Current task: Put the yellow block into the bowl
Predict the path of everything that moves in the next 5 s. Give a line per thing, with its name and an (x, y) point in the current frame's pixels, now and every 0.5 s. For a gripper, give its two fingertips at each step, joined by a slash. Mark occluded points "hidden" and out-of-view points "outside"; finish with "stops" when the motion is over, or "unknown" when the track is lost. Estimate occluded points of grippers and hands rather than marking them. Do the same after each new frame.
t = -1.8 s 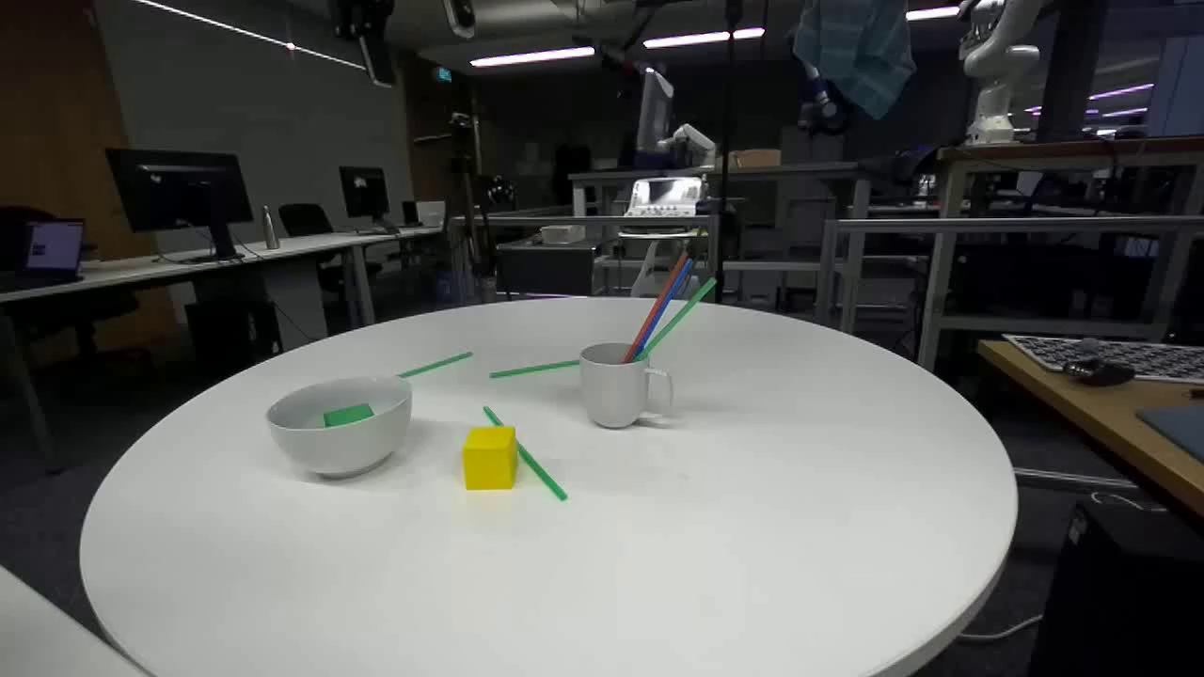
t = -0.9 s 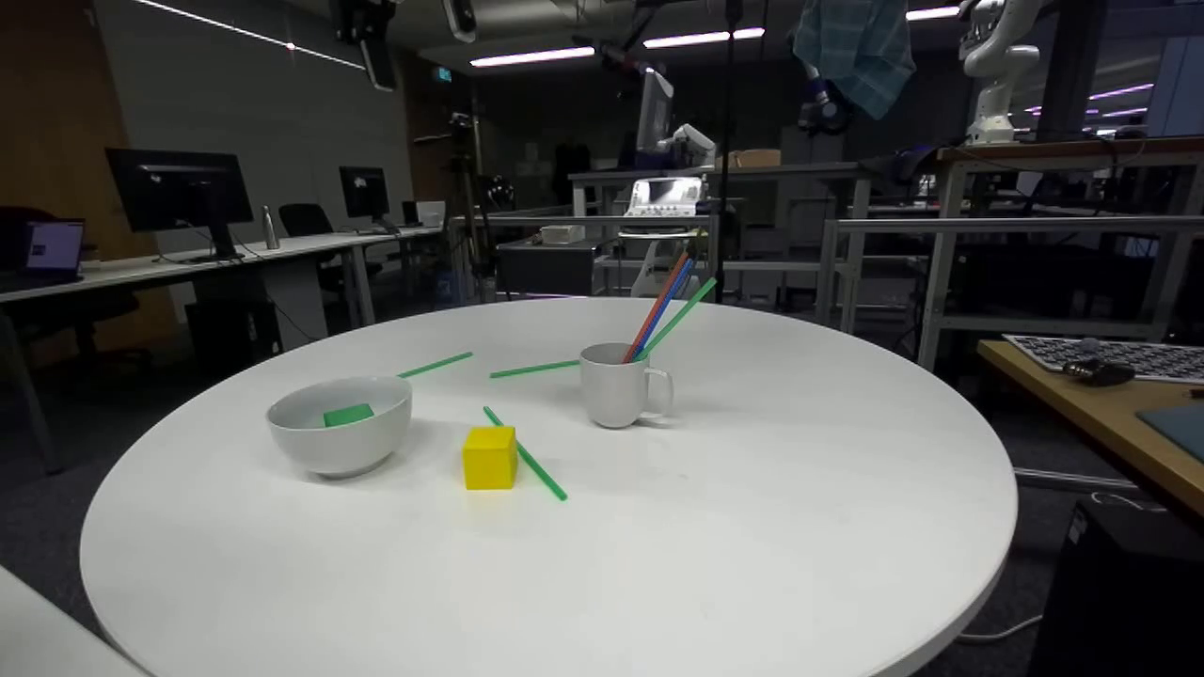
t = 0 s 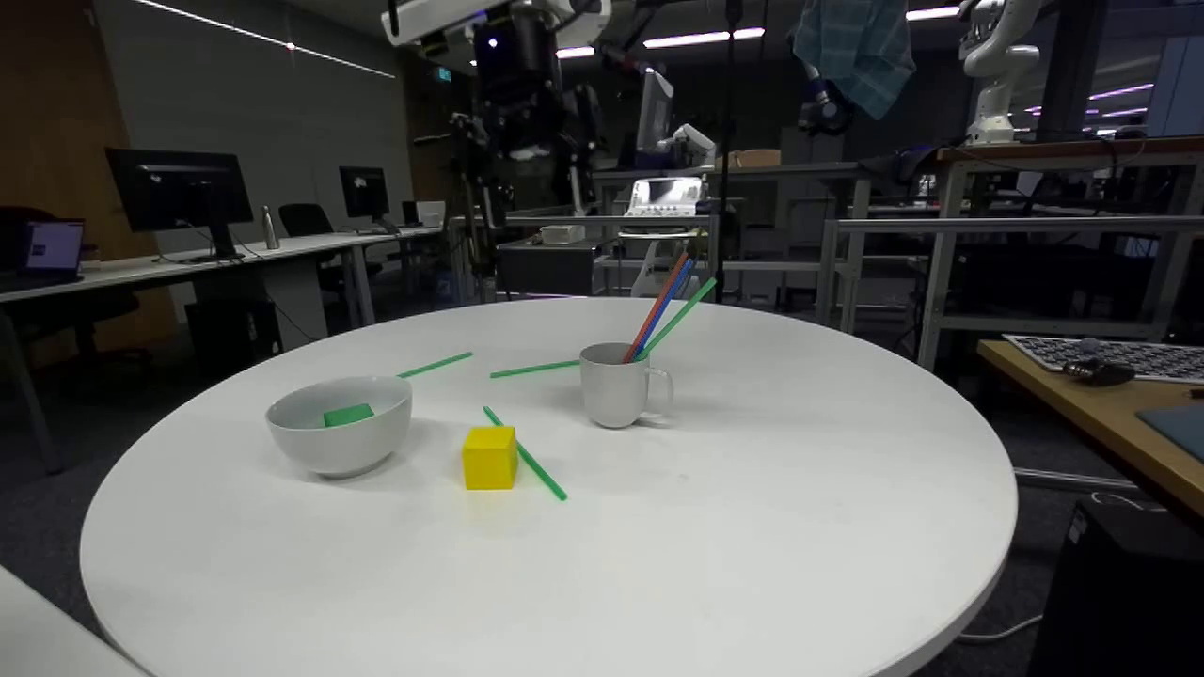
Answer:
gripper: (581, 212)/(502, 227) (598, 318)/(524, 320) (592, 366)/(522, 364) (592, 366)/(522, 364) (568, 400)/(496, 395) (541, 420)/(469, 413) (523, 434)/(450, 426) (519, 444)/(445, 436) (522, 448)/(449, 440) (532, 458)/(458, 450) (524, 468)/(465, 461)

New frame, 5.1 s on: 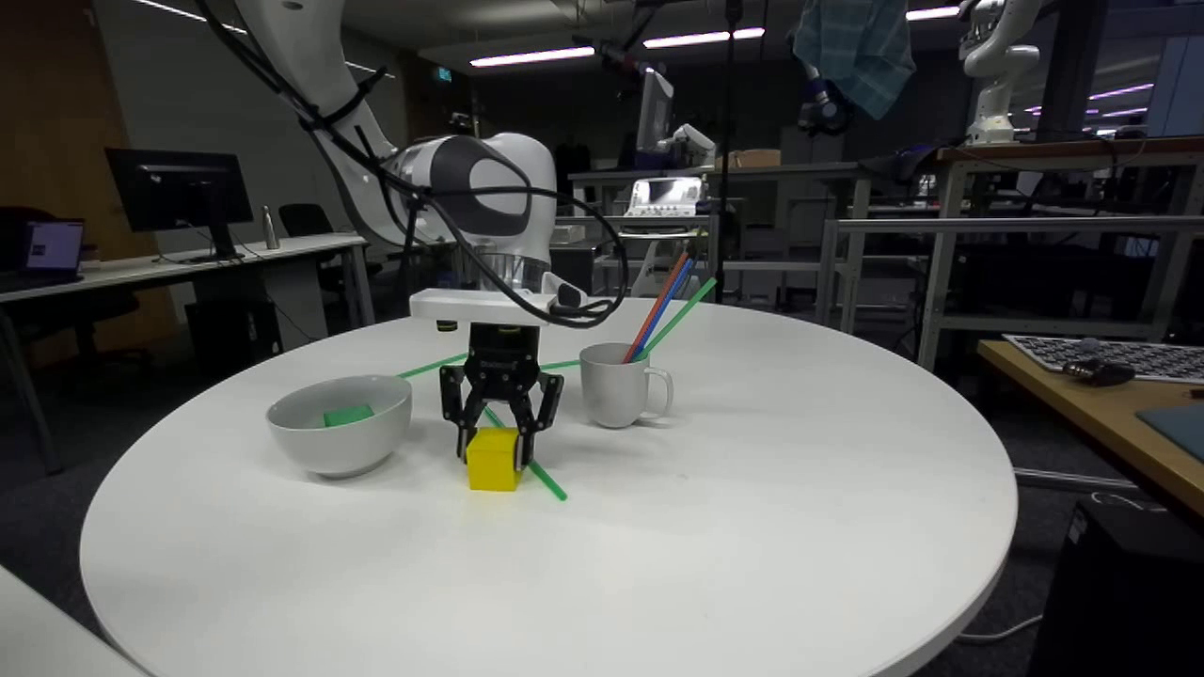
yellow block: (495, 459) (491, 419) (481, 380) (431, 354) (390, 349) (369, 356) (371, 368) (373, 380) (376, 387) stops
gripper: (521, 469)/(468, 462) (521, 447)/(478, 443) (506, 386)/(464, 386) (453, 358)/(411, 362) (412, 350)/(368, 356) (392, 359)/(347, 365) (386, 382)/(342, 388) (398, 393)/(355, 397) (404, 391)/(348, 395) (412, 390)/(341, 394) (424, 341)/(355, 348)

